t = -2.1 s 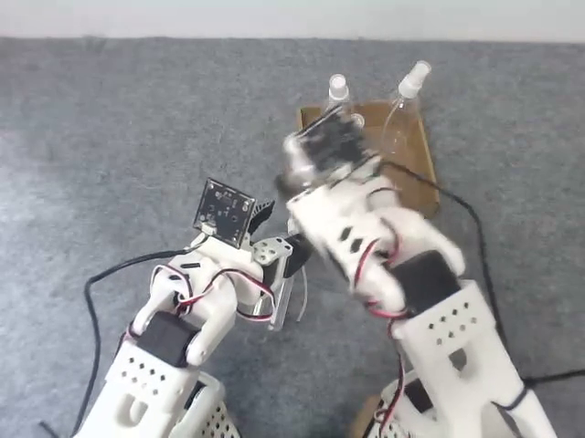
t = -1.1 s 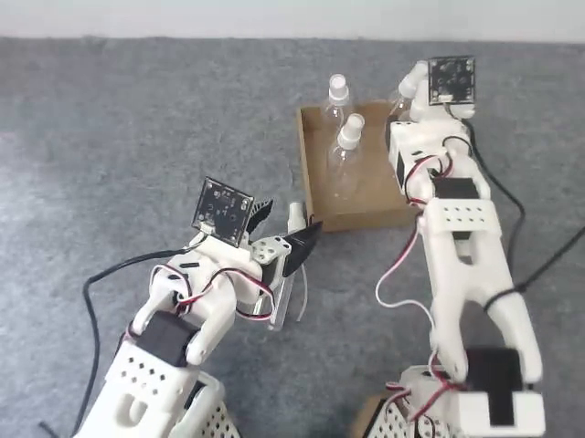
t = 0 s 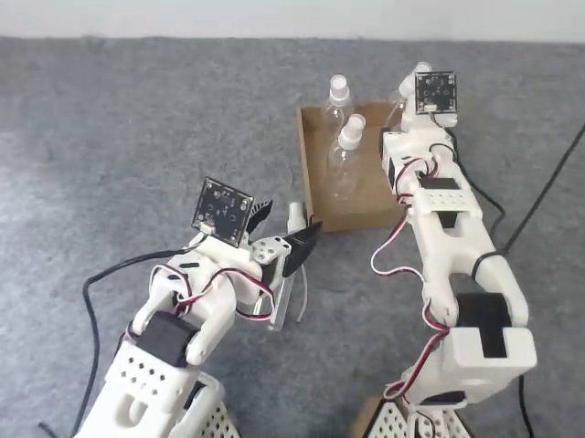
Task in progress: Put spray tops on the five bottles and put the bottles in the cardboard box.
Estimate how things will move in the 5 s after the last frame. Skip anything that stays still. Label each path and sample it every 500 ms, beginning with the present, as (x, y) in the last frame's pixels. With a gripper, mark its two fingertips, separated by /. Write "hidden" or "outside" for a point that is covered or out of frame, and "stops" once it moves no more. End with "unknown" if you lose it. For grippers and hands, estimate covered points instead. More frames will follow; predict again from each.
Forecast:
left gripper: (273, 201)/(322, 222) (273, 201)/(322, 222) (273, 201)/(322, 222) (273, 201)/(322, 222) (273, 201)/(322, 222) (273, 201)/(322, 222) (268, 200)/(317, 219) (201, 207)/(254, 220) (96, 218)/(156, 225) (41, 225)/(101, 228) (61, 225)/(111, 228)
right gripper: (387, 133)/(428, 133) (386, 130)/(428, 130) (386, 130)/(429, 130) (385, 127)/(432, 128) (383, 126)/(433, 128) (385, 116)/(436, 118) (381, 100)/(437, 98) (344, 143)/(396, 142) (290, 226)/(331, 231) (255, 275)/(290, 281) (252, 272)/(285, 275)

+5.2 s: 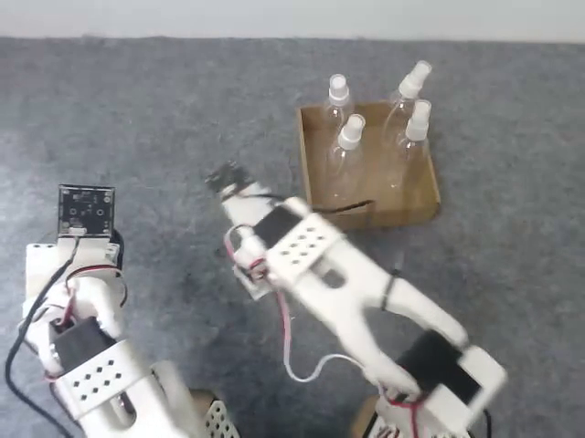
clear plastic bottle: hidden (409, 217) (519, 257) (545, 281) (544, 291) (544, 291) (544, 291) (544, 291) (545, 291) (548, 290) (551, 287)
white spray top with tube: hidden (296, 248) (296, 248) (296, 248) (296, 248) (296, 249) (289, 257) (267, 261) (242, 263) (228, 268) (227, 269)
left gripper: (69, 224)/(115, 228) (139, 220)/(188, 225) (205, 204)/(249, 205) (241, 202)/(279, 203) (260, 203)/(292, 204) (266, 211)/(288, 210) (266, 224)/(283, 222) (257, 224)/(273, 224) (242, 221)/(258, 224) (229, 224)/(246, 227) (228, 226)/(244, 228)
right gripper: (250, 270)/(282, 272) (380, 235)/(408, 220) (503, 280)/(536, 260) (530, 299)/(561, 280) (532, 305)/(561, 287) (532, 305)/(561, 287) (532, 305)/(561, 287) (532, 305)/(561, 287) (531, 303)/(564, 284) (530, 289)/(570, 271) (533, 272)/(574, 257)

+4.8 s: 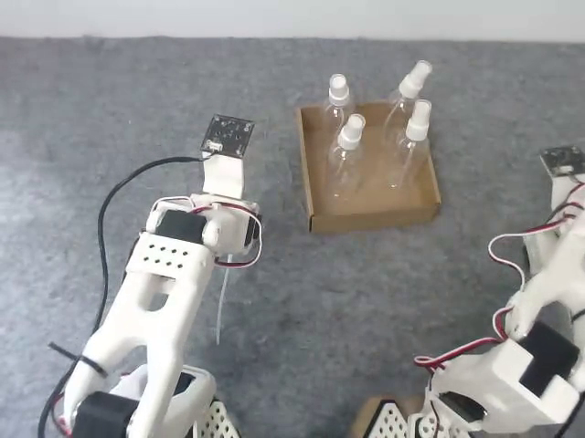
clear plastic bottle: (551, 287) hidden hidden hidden hidden hidden (281, 299) (286, 289) (289, 275) (292, 261) (298, 250)
white spray top with tube: (227, 268) (227, 269) (203, 252) (179, 235) (161, 219) (165, 205) (196, 205) (225, 216) (241, 221) (258, 226) (271, 226)
left gripper: (228, 225)/(244, 228) (228, 226)/(244, 229) (194, 206)/(214, 206) (161, 185)/(185, 183) (139, 172)/(165, 168) (138, 161)/(165, 156) (166, 156)/(193, 153) (199, 166)/(225, 166) (219, 175)/(243, 176) (239, 184)/(261, 186) (253, 188)/(277, 192)
right gripper: (529, 272)/(571, 255) (537, 272)/(578, 260) (444, 261)/(478, 244) (350, 251)/(378, 229) (283, 279)/(309, 254) (254, 311)/(280, 279) (255, 305)/(281, 267) (259, 293)/(283, 259) (260, 282)/(283, 245) (262, 270)/(282, 232) (266, 261)/(287, 221)

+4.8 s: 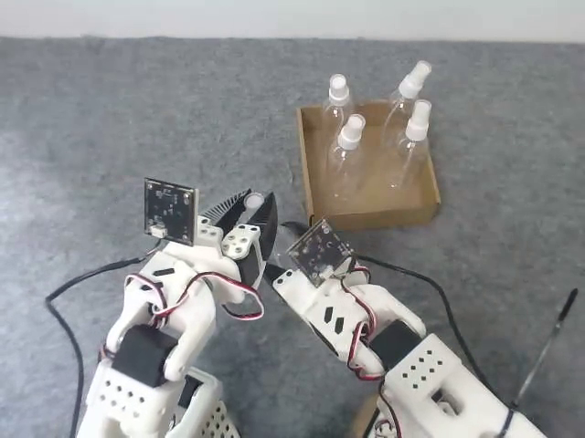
clear plastic bottle: (294, 253) (302, 245) (312, 237) (330, 215) (325, 170) (312, 183) (298, 195) (359, 162) (355, 170) (359, 172) (363, 174)
white spray top with tube: (268, 229) (276, 222) (290, 210) (321, 174) (316, 126) (306, 142) (295, 159) (365, 130) (358, 141) (363, 142) (367, 144)
left gripper: (250, 189)/(272, 192) (257, 187)/(284, 193) (256, 187)/(297, 198) (237, 194)/(296, 213) (246, 193)/(302, 213) (254, 194)/(307, 215) (261, 194)/(312, 216) (261, 192)/(313, 214) (220, 168)/(226, 170) (194, 179)/(200, 181) (167, 191)/(174, 192)
right gripper: (262, 264)/(282, 224) (270, 256)/(295, 216) (280, 245)/(309, 207) (298, 196)/(337, 178) (289, 151)/(334, 135) (274, 161)/(320, 145) (259, 171)/(306, 155) (331, 130)/(376, 123) (330, 143)/(371, 136) (334, 146)/(376, 139) (338, 149)/(380, 142)

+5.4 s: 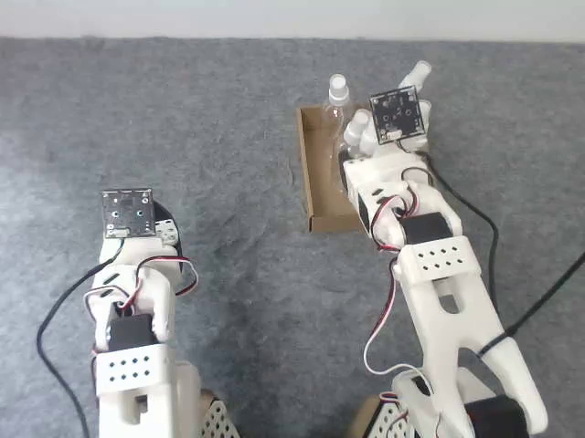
clear plastic bottle: (367, 175) (366, 179) (364, 187) (364, 190) stops
white spray top with tube: (371, 146) (371, 150) (369, 161) (369, 166) (369, 169) stops
right gripper: (342, 151)/(384, 144) (342, 151)/(384, 145) (341, 167)/(381, 160) (341, 171)/(381, 164) (341, 173)/(381, 166) (342, 173)/(383, 166) (343, 172)/(386, 167) (345, 172)/(389, 167) (349, 178)/(397, 172) (351, 173)/(400, 168) (354, 157)/(405, 152)

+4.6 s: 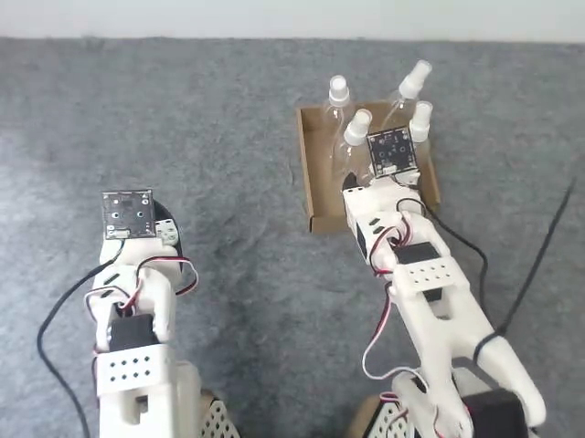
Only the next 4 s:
left gripper: (146, 200)/(154, 200) (146, 200)/(154, 200) (146, 200)/(154, 200) (147, 201)/(154, 201) (142, 198)/(149, 198) (138, 208)/(143, 208) (144, 228)/(151, 229) (154, 250)/(161, 251) (163, 272)/(171, 273)
right gripper: (352, 172)/(400, 168) (356, 155)/(408, 151) (368, 158)/(420, 155) (375, 216)/(423, 212) (388, 252)/(424, 247) (398, 276)/(418, 271) (399, 286)/(414, 281) (399, 293)/(411, 289) (399, 300)/(409, 296)

